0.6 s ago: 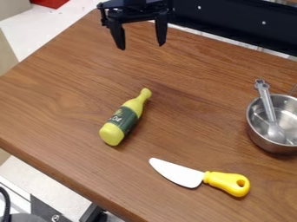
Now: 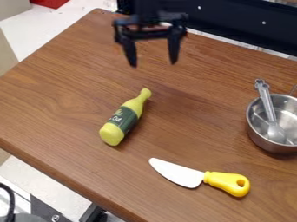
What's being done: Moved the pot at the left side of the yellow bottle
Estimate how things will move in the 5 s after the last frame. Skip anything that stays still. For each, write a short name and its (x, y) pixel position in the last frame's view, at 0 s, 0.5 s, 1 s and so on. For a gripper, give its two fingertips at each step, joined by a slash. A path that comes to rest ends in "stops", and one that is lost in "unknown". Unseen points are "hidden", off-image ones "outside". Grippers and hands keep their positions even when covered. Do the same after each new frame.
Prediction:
steel pot: (278, 122) (278, 122) (278, 122) (278, 122) (279, 122) (279, 122) (277, 122) (278, 122) (275, 120) (270, 116) (257, 108)
silver spoon: (271, 114) (271, 114) (271, 114) (271, 114) (271, 114) (271, 114) (269, 114) (269, 115) (265, 112) (260, 109) (247, 102)
black robot gripper: (133, 66)/(174, 63) (170, 89)/(212, 82) (207, 111)/(250, 101) (213, 122)/(256, 114) (215, 126)/(256, 118) (217, 129)/(256, 122) (220, 134)/(260, 128) (234, 133)/(258, 130) (237, 133)/(254, 129) (236, 132)/(249, 126) (226, 126)/(236, 119)

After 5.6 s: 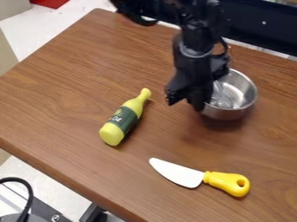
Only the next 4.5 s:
steel pot: (226, 92) (201, 80) (188, 69) (174, 58) (156, 51) (131, 51) (108, 61) (97, 72) stops
silver spoon: (216, 86) (191, 75) (177, 65) (163, 54) (145, 48) (120, 47) (98, 55) (88, 66) stops
black robot gripper: (199, 110)/(207, 103) (176, 100)/(184, 93) (167, 89)/(175, 82) (159, 79)/(165, 72) (143, 72)/(149, 66) (116, 72)/(122, 66) (90, 81)/(96, 74) (75, 91)/(82, 84) (67, 91)/(84, 79) (61, 92)/(89, 74)

